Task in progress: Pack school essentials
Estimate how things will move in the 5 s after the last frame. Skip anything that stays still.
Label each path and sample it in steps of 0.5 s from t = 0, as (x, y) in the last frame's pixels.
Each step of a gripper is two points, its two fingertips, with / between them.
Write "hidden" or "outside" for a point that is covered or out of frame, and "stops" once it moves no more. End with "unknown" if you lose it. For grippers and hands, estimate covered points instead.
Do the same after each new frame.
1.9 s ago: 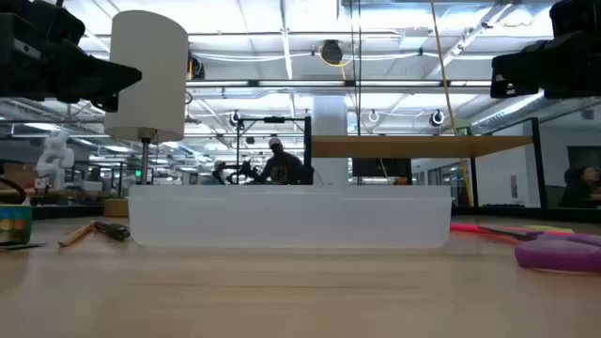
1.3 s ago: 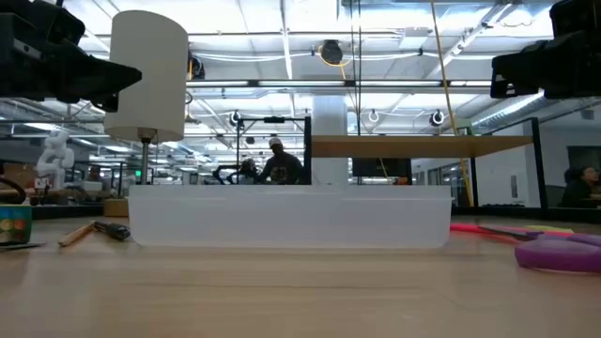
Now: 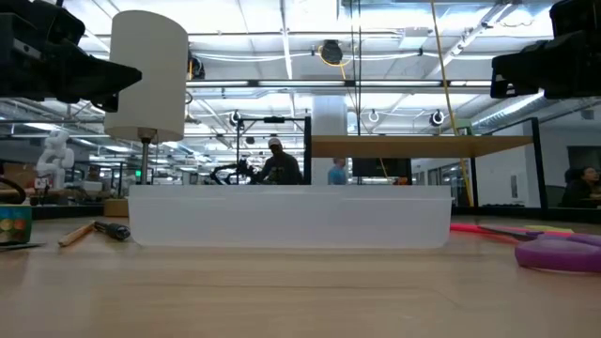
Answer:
right gripper: (494, 63)/(498, 65) (494, 62)/(497, 64) (493, 61)/(497, 63) (486, 60)/(489, 62) (486, 28)/(490, 30) outside outside outside outside outside outside

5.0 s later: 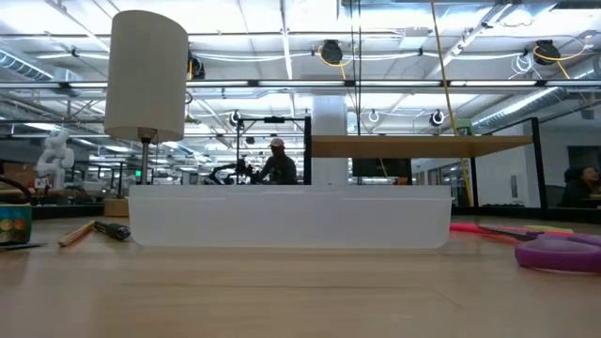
right gripper: outside (467, 18)/(463, 15) (464, 74)/(460, 71) (487, 106)/(481, 98) (515, 133)/(510, 128) (548, 179)/(531, 173) (557, 218)/(536, 208) (555, 233)/(539, 221) (555, 237)/(546, 226) (554, 240)/(549, 231) (556, 239)/(552, 232)

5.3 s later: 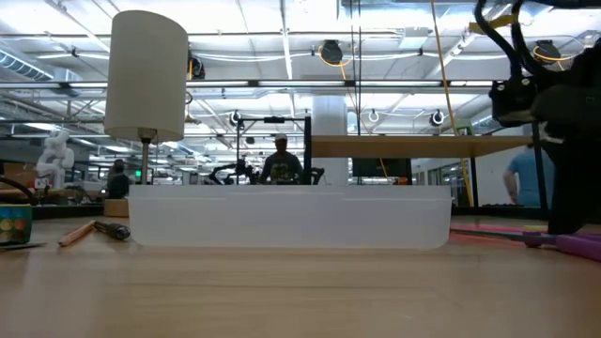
pink pencil: (504, 232) (477, 165) (450, 98) (423, 42) (391, 2) (330, 14) (285, 77) (283, 139) (297, 171) (301, 192) (302, 205)
right gripper: (558, 238)/(554, 232) (524, 171)/(521, 170) (489, 104)/(487, 107) (450, 46)/(451, 47) (404, 2)/(407, 4) (341, 22)/(342, 29) (320, 96)/(320, 103) (327, 156)/(328, 162) (337, 185)/(338, 189) (337, 190)/(342, 190) (337, 184)/(344, 183)

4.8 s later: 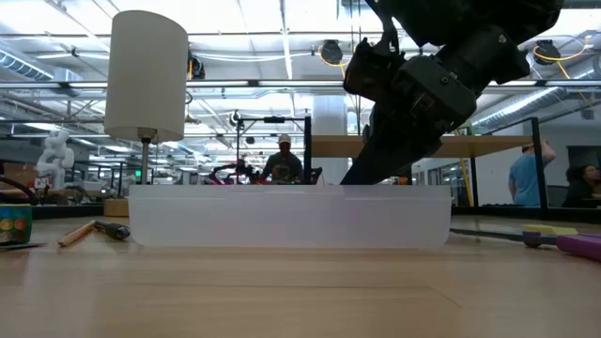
left gripper: outside outside outside (30, 110)/(63, 115) (32, 138)/(67, 141) (35, 185)/(74, 184) (49, 206)/(88, 200) (62, 223)/(100, 217) (69, 223)/(92, 219) (68, 233)/(86, 229) (61, 228)/(75, 224)
right gripper: (336, 191)/(344, 189) (339, 174)/(345, 176) (370, 94)/(377, 93) (385, 102)/(393, 96) (398, 107)/(403, 92) (409, 111)/(409, 83) (414, 112)/(410, 78) (412, 111)/(408, 75) stops

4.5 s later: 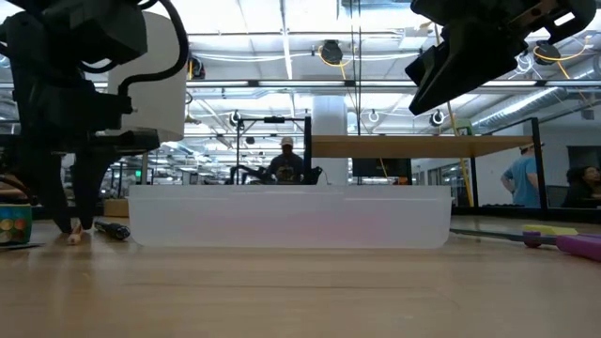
orange pencil: (75, 234) (75, 229) (75, 224) (64, 230) (56, 236) (56, 236) (56, 236) (56, 236) (56, 236) (56, 236) (49, 215)
left gripper: (68, 233)/(86, 229) (61, 228)/(75, 224) (54, 223)/(64, 220) (27, 229)/(43, 225) (4, 233)/(13, 228) (0, 229)/(0, 224) (0, 222)/(5, 215) (0, 225)/(4, 220) (0, 238)/(0, 234) (0, 238)/(0, 235) (0, 220)/(0, 216)

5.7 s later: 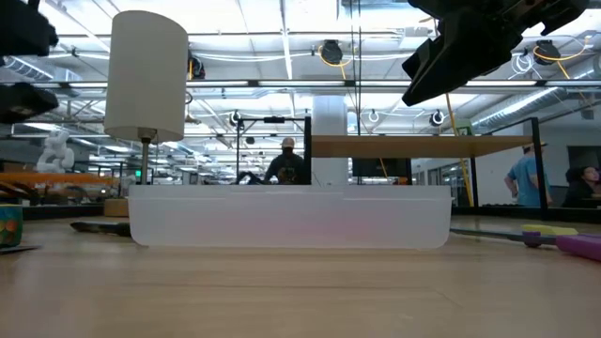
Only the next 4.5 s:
orange pencil: (39, 177) (96, 105) (186, 45) (264, 74) (303, 144) (300, 163) (297, 183) (296, 194) hidden hidden
left gripper: (0, 179)/(0, 177) (51, 109)/(58, 111) (161, 52)/(166, 57) (242, 82)/(245, 85) (284, 150)/(286, 154) (278, 170)/(282, 172) (271, 190)/(277, 191) (267, 196)/(274, 194) (249, 169)/(256, 164) (165, 126)/(172, 118)
right gripper: (405, 102)/(403, 67) (411, 102)/(407, 67) (433, 81)/(431, 52) (452, 48)/(459, 26) (455, 39)/(463, 17) (455, 28)/(464, 11) (455, 16)/(464, 4) (456, 9)/(465, 0) (457, 10)/(466, 0) (457, 14)/(467, 0)

